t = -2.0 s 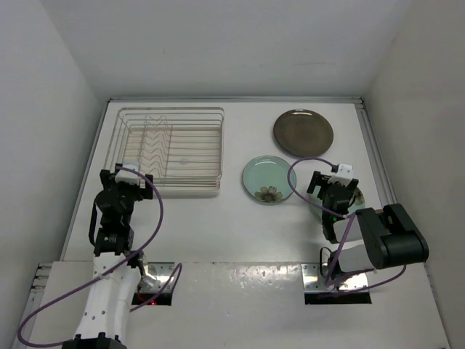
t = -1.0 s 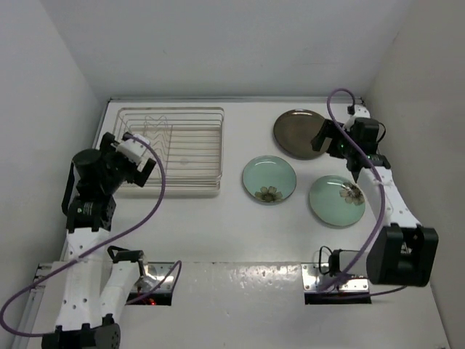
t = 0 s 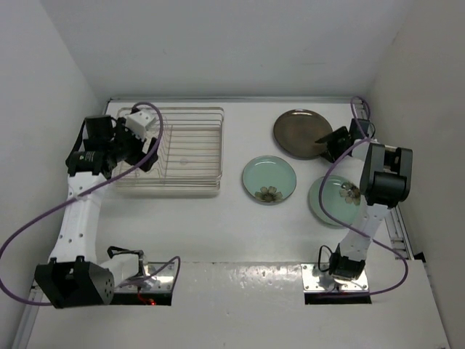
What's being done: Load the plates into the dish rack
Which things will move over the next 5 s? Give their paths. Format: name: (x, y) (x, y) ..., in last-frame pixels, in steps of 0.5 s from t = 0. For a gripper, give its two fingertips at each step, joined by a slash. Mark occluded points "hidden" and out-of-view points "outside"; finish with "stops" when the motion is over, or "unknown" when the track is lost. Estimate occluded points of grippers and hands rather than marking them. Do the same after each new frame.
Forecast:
dark brown plate: (303, 133) (299, 126) (300, 118) (285, 139) (271, 175) (268, 185) (268, 190) (272, 186) (254, 124) (155, 106) (155, 116)
robot's left gripper: (138, 144)/(158, 157) (141, 136)/(160, 147) (143, 118)/(162, 132) (193, 115)/(204, 135) (267, 130)/(267, 154) (268, 155)/(265, 174) (266, 162)/(265, 164) (268, 164)/(267, 165) (256, 102)/(256, 103) (160, 89)/(160, 90) (158, 99)/(158, 100)
robot's right gripper: (317, 143)/(323, 155) (318, 142)/(318, 143) (322, 113)/(323, 113) (308, 125)/(309, 125) (285, 150)/(286, 150) (279, 167)/(280, 166) (281, 167)/(282, 166) (276, 165)/(291, 156) (280, 147)/(308, 130) (272, 149)/(299, 133) (269, 150)/(295, 134)

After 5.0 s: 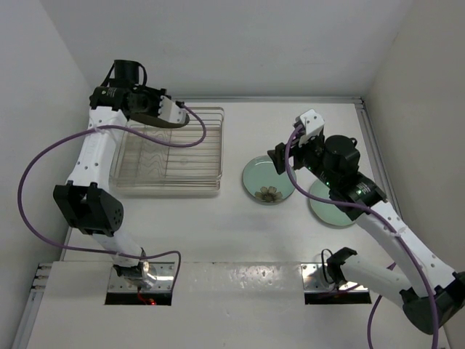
dark brown plate: (155, 116) (153, 119) (151, 125) (152, 119) (151, 117) stops
green flower plate: (336, 201) (336, 201) (336, 201) (336, 201) (336, 201) (336, 201) (334, 189) (333, 173) (329, 156) (263, 161) (238, 175)
robot's left gripper: (158, 98)/(158, 99) (153, 100)/(153, 100) (150, 106)/(150, 107) (143, 66)/(149, 89) (137, 46)/(156, 71) (173, 88)/(187, 111) (173, 96)/(186, 118) (160, 117)/(175, 137) (167, 120)/(179, 141) (210, 122)/(211, 148) (236, 143)/(232, 165)
robot's right gripper: (269, 150)/(295, 134) (264, 152)/(290, 137) (263, 152)/(288, 137) (260, 152)/(285, 138) (321, 153)/(343, 167) (348, 202)/(357, 227) (343, 204)/(343, 207) (344, 195)/(344, 196) (351, 160)/(352, 161) (288, 139)/(289, 139) (248, 155)/(249, 154)

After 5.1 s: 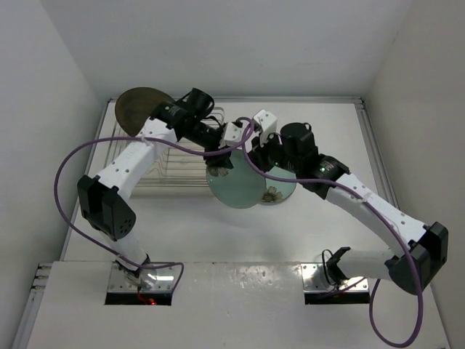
green flower plate: (236, 179) (240, 168) (171, 122) (153, 125) (151, 130) (152, 131) (152, 131) stops
green flower plate: (269, 179) (269, 179) (269, 179) (269, 179) (269, 179) (269, 179) (269, 179) (269, 179) (269, 179) (267, 178) (262, 172)
robot's left gripper: (237, 154)/(234, 168) (235, 146)/(235, 146) (166, 101)/(166, 101) (146, 107)/(146, 107) (147, 114)/(147, 114) (150, 120)/(150, 120) (150, 106)/(151, 125) (145, 93)/(151, 117) (141, 87)/(152, 112) (145, 90)/(157, 116) (171, 95)/(178, 123)
robot's right gripper: (247, 154)/(248, 153) (244, 151)/(261, 136) (255, 144)/(281, 125) (253, 146)/(279, 128) (254, 147)/(280, 130) (254, 157)/(279, 143) (256, 158)/(282, 147) (267, 157)/(293, 153) (292, 179)/(308, 189) (282, 188)/(284, 189) (284, 172)/(285, 172)

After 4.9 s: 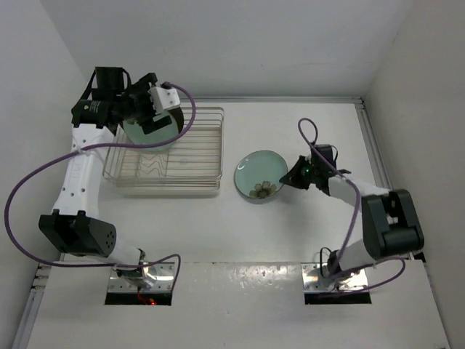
green flower plate: (262, 174) (262, 162) (253, 162) (246, 158) (234, 147) (155, 133) (149, 136) stops
robot's left gripper: (159, 94)/(168, 121) (237, 114)/(235, 142) (267, 156)/(261, 172) (263, 166)/(263, 166) (230, 125)/(230, 125) (145, 101)/(145, 101) (143, 108)/(143, 108) (146, 115)/(146, 115) (148, 98)/(148, 120) (62, 120)/(92, 129) (87, 206)/(111, 203)
robot's right gripper: (282, 180)/(283, 181) (285, 158)/(286, 158) (277, 166)/(278, 165) (277, 169)/(278, 168) (276, 157)/(301, 139) (272, 155)/(297, 139) (273, 156)/(298, 140) (269, 156)/(294, 141) (269, 167)/(293, 157) (287, 184)/(313, 188) (294, 187)/(321, 190)

